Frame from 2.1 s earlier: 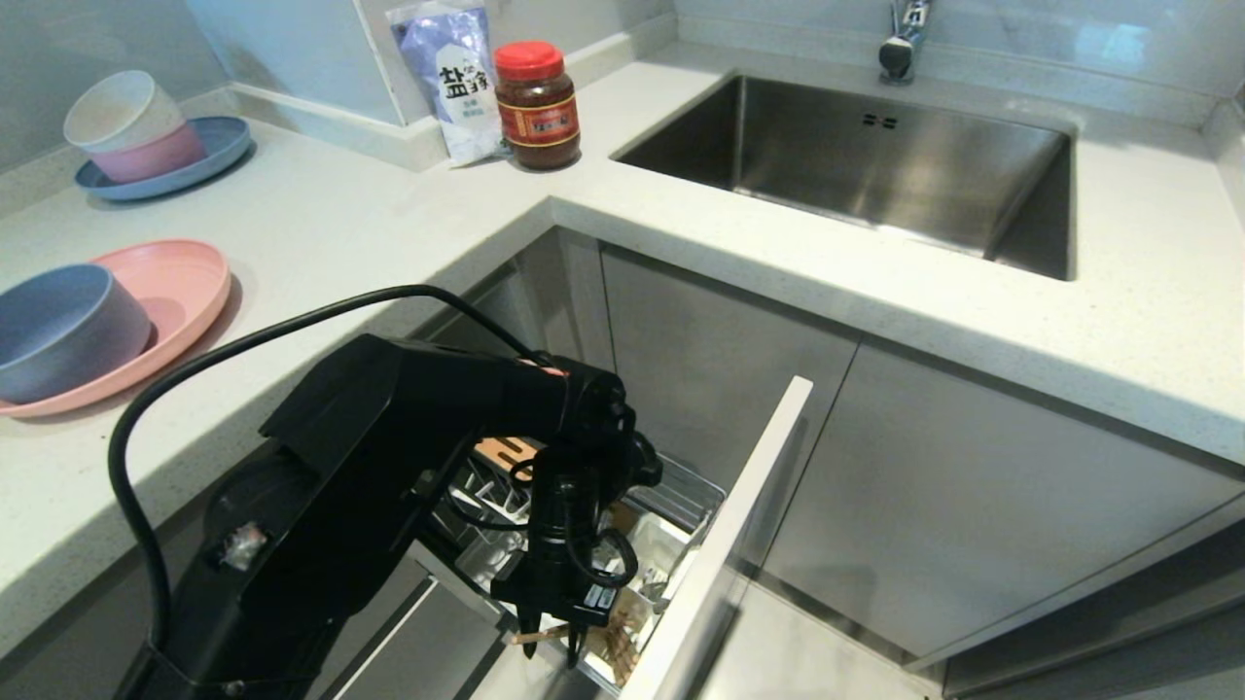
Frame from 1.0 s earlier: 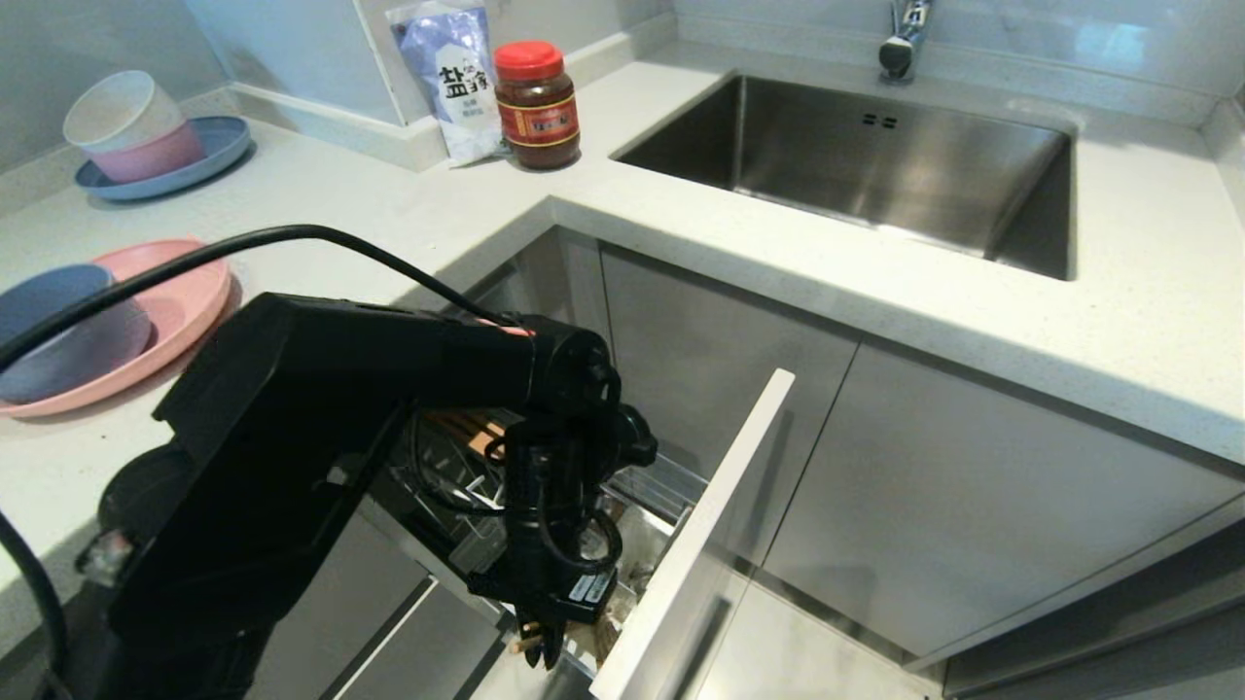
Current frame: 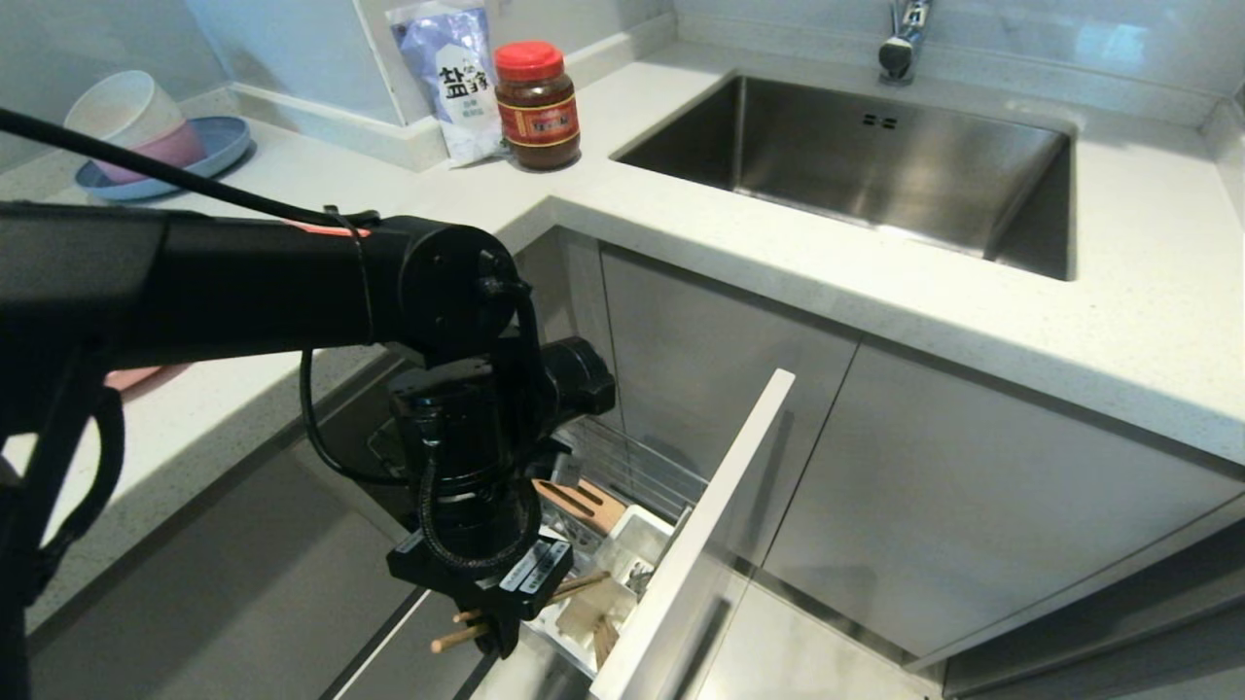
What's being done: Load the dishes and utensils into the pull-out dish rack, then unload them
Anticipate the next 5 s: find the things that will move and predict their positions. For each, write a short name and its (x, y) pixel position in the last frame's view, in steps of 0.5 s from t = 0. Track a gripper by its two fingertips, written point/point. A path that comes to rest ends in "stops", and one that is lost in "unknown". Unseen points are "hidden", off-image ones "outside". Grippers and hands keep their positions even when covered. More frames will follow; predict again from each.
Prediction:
wooden chopstick: (529, 597) (474, 563) (418, 529) (354, 464) (235, 270) (59, 58) hidden hidden hidden hidden hidden
wooden chopstick: (517, 611) (463, 580) (408, 549) (343, 491) (223, 306) (60, 83) hidden hidden hidden hidden hidden
robot's left gripper: (499, 650)/(506, 653) (468, 647)/(475, 650) (393, 632)/(400, 637) (327, 565)/(333, 571) (173, 412)/(177, 415) outside outside outside outside outside outside

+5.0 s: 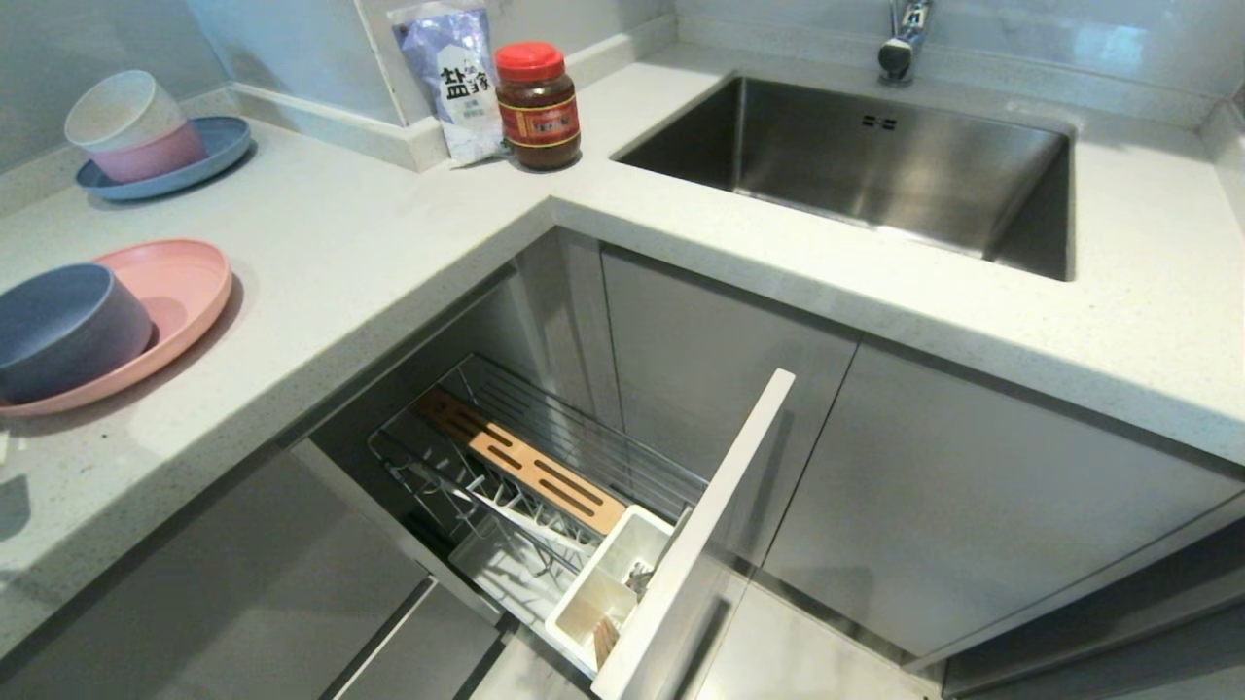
wooden chopstick: hidden hidden (2, 282) (2, 326) (5, 381) (9, 421) stops
robot's left gripper: outside outside outside outside outside/(24, 424) outside/(48, 414) outside/(68, 415) outside/(33, 396) outside outside (279, 136)/(280, 135)

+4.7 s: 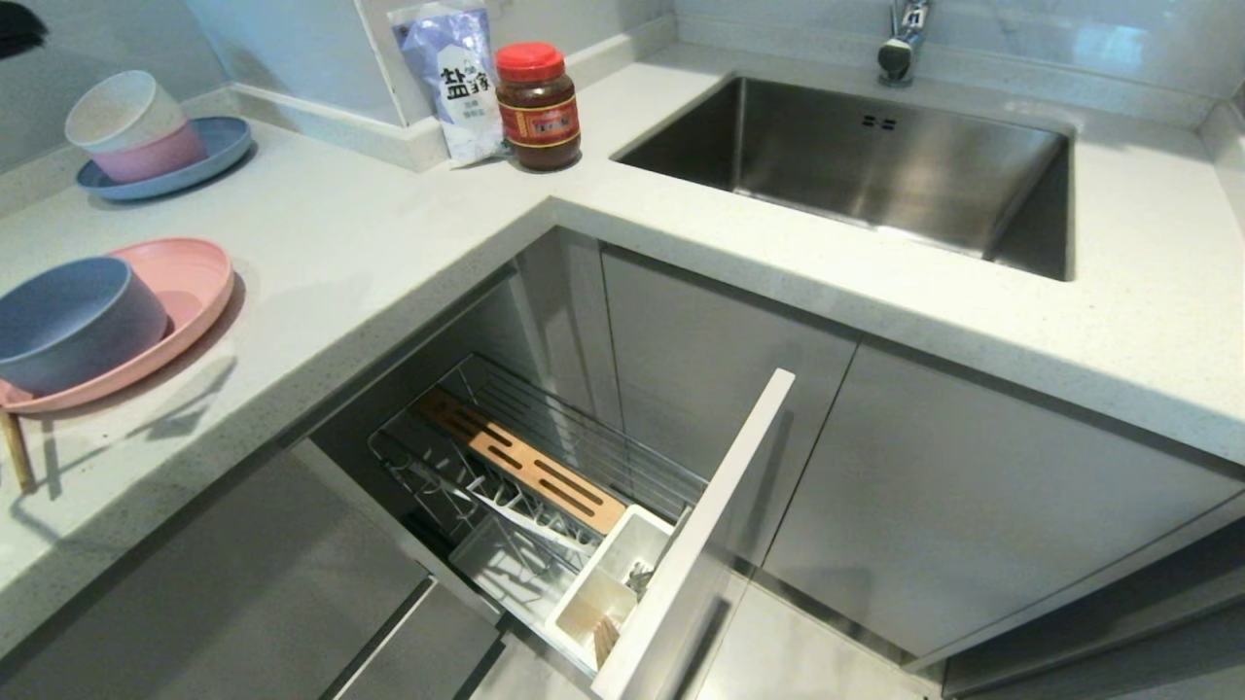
robot's left gripper: (50, 22)/(52, 21) (393, 222)/(395, 221) (497, 340)/(499, 339) (569, 430)/(571, 429) (623, 462)/(625, 462) (650, 482)/(662, 477) (645, 517)/(706, 490) (639, 533)/(717, 498) (639, 548)/(722, 512) (644, 557)/(728, 516) (648, 562)/(729, 513)

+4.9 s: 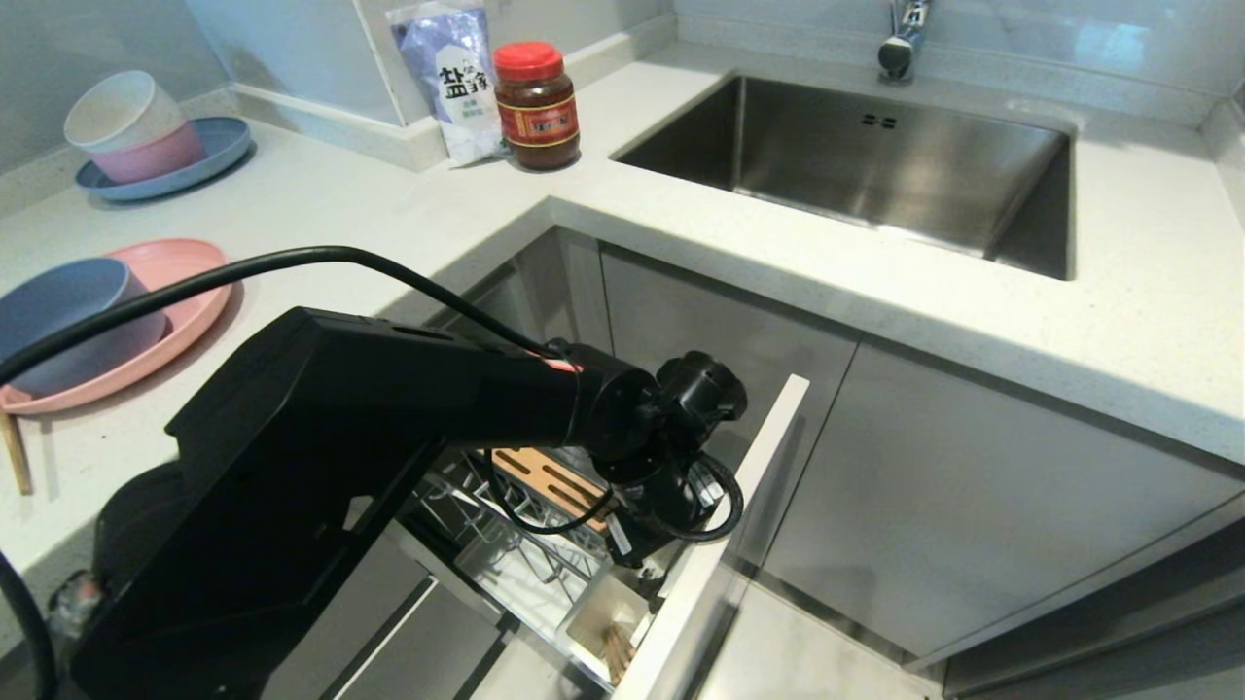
metal fork: (650, 583) (650, 583) (650, 583) (652, 585) (657, 584) (665, 574) (674, 553) (678, 527) (671, 492) (664, 457) (621, 380)
robot's left gripper: (648, 561)/(730, 514) (654, 566)/(734, 513) (659, 565)/(738, 511) (670, 563)/(729, 523) (697, 549)/(706, 543) (698, 544)/(707, 538) (702, 515)/(708, 511) (697, 504)/(703, 500) (683, 470)/(686, 468) (658, 430)/(661, 428) (624, 370)/(627, 368)

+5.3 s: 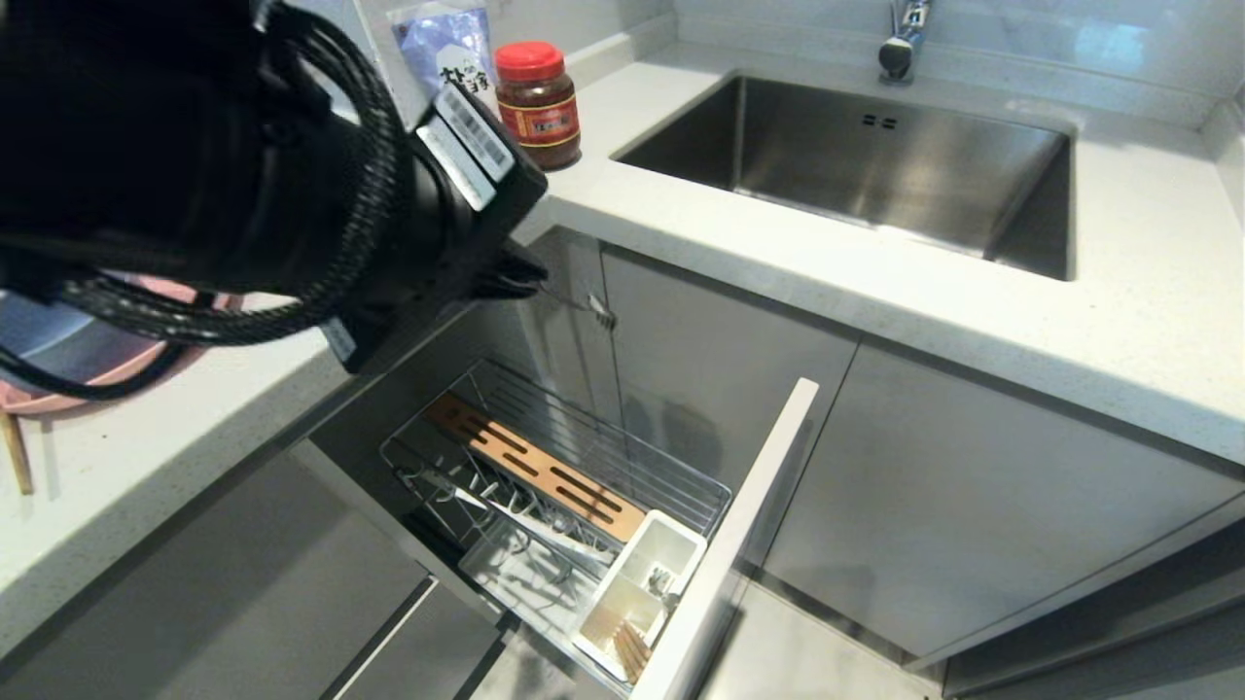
wooden chopstick: (12, 426) (12, 426) (12, 426) (12, 426) (12, 426) (12, 426) (12, 426) (12, 426) (12, 426) (14, 410) (26, 405)
metal fork: (558, 297) (405, 184) (276, 138) (194, 163) hidden hidden hidden hidden hidden hidden (218, 280)
robot's left gripper: (538, 271)/(541, 268) (361, 143)/(364, 139) (218, 92)/(221, 89) (181, 117)/(184, 114) (216, 167)/(219, 165) (195, 188)/(198, 186) (160, 195)/(163, 194) (174, 217)/(177, 215) (198, 231)/(201, 229) (197, 237)/(200, 236) (197, 241)/(203, 238)

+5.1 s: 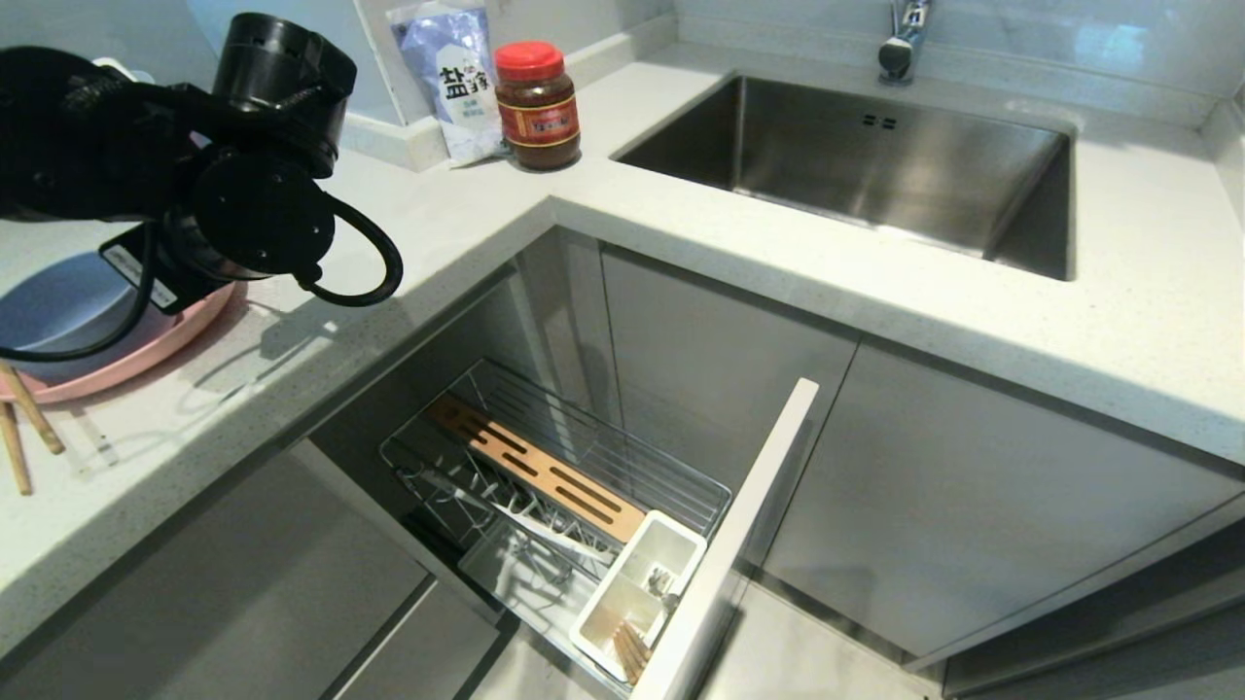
pull-out dish rack drawer: (601, 539) (601, 539) (601, 539) (601, 539) (601, 539) (601, 539) (601, 539) (601, 539) (598, 537) (588, 533) (558, 519)
robot's left gripper: (192, 244)/(207, 236) (153, 262)/(243, 219) (119, 225)/(192, 188) (201, 190)/(203, 189) (405, 251)/(407, 250) (553, 374)/(555, 373) (687, 547)/(690, 547) (718, 607)/(721, 607) (721, 622)/(723, 621) (712, 614)/(715, 614) (680, 576)/(683, 576)

